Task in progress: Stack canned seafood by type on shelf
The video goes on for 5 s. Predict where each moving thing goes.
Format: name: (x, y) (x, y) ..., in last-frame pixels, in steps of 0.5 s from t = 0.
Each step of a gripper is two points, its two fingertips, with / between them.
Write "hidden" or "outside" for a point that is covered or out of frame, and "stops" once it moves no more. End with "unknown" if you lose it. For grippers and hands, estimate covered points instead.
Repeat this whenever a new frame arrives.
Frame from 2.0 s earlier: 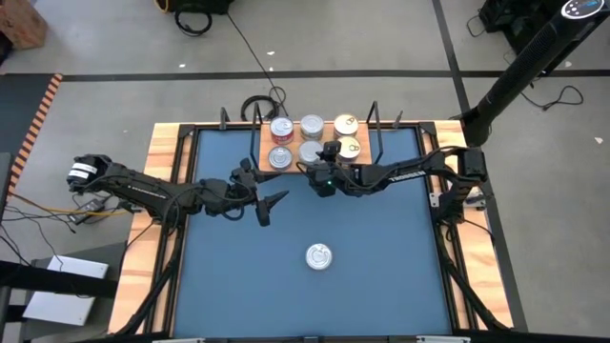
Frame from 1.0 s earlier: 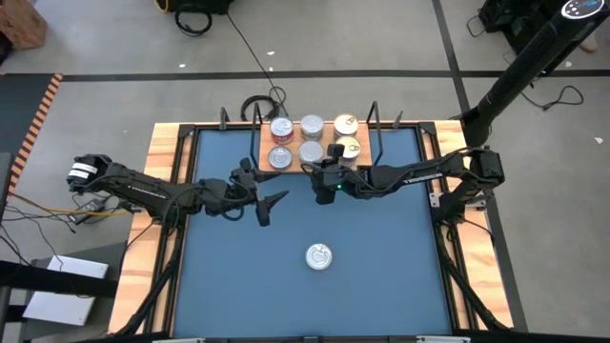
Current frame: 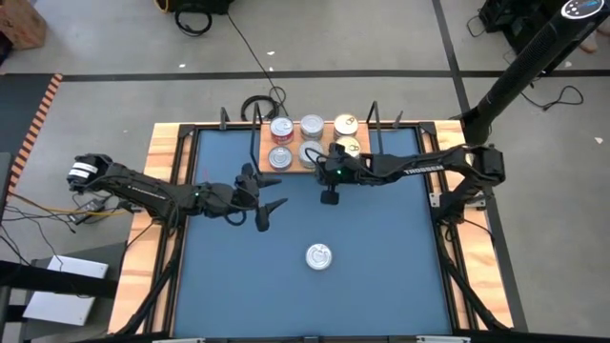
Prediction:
pink-labeled can with silver lid: (318, 256) (318, 256) (318, 256) (318, 256) (318, 256) (318, 255) (318, 254) (318, 253) (318, 254) (314, 249) (304, 221)
robot's left gripper: (281, 181)/(287, 198) (286, 217)/(286, 225) (288, 244)/(288, 245) (306, 265)/(305, 267) (309, 265)/(306, 273) (310, 259)/(307, 266) (311, 258)/(307, 265) (311, 259)/(309, 261) (314, 267)/(314, 267) (315, 262)/(315, 262) (306, 231)/(306, 231)
robot's right gripper: (315, 173)/(315, 172) (318, 207)/(318, 207) (328, 236)/(328, 235) (336, 254)/(336, 253) (337, 257)/(337, 256) (336, 257)/(336, 256) (336, 257)/(336, 257) (336, 257)/(336, 257) (337, 259)/(337, 258) (341, 268)/(341, 267) (341, 268)/(340, 267)

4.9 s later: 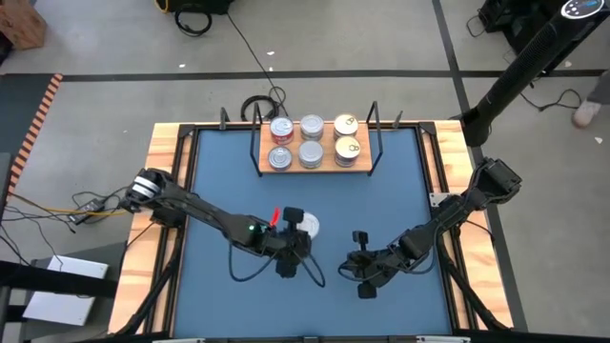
pink-labeled can with silver lid: (306, 227) (297, 200) (297, 191) (295, 179) (285, 159) (281, 156) stops
robot's left gripper: (309, 239)/(309, 239) (302, 211)/(302, 211) (303, 202)/(303, 202) (301, 187)/(301, 187) (293, 165)/(293, 165) (287, 160)/(287, 160) (290, 160)/(290, 160) (288, 160)/(289, 162) (288, 158)/(290, 165) (292, 162)/(294, 169) (300, 180)/(301, 185)
robot's right gripper: (341, 268)/(341, 267) (340, 268)/(340, 267) (340, 268)/(340, 267) (340, 268)/(340, 267) (340, 268)/(340, 267) (340, 268)/(340, 267) (340, 268)/(340, 267) (340, 268)/(340, 267) (340, 268)/(340, 267) (340, 268)/(340, 266) (336, 255)/(336, 254)

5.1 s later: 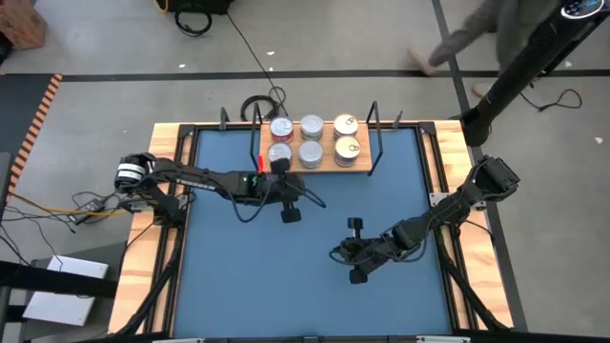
robot's left gripper: (302, 185)/(303, 187) (305, 198)/(305, 198) (292, 198)/(292, 199) (285, 197)/(285, 197) (275, 193)/(275, 194) (265, 191)/(265, 192) (265, 190)/(265, 190) (260, 188)/(260, 188) (250, 186)/(250, 186) (240, 184)/(240, 184) (239, 184)/(239, 184)
robot's right gripper: (335, 252)/(335, 252) (329, 243)/(329, 243) (318, 229)/(318, 229) (320, 211)/(320, 211) (345, 198)/(345, 198) (355, 192)/(355, 192) (355, 189)/(355, 189) (362, 192)/(362, 191) (368, 193)/(368, 193) (371, 192)/(371, 192) (373, 191)/(373, 191)

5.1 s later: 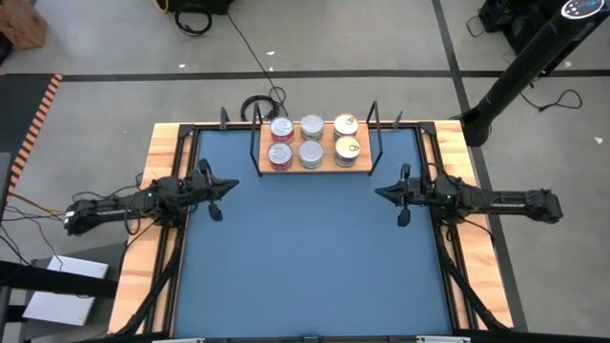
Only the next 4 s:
robot's left gripper: (239, 183)/(239, 183) (238, 178)/(238, 178) (235, 170)/(235, 171) stops
robot's right gripper: (374, 191)/(374, 191) (380, 185)/(380, 185) (382, 176)/(383, 174) stops

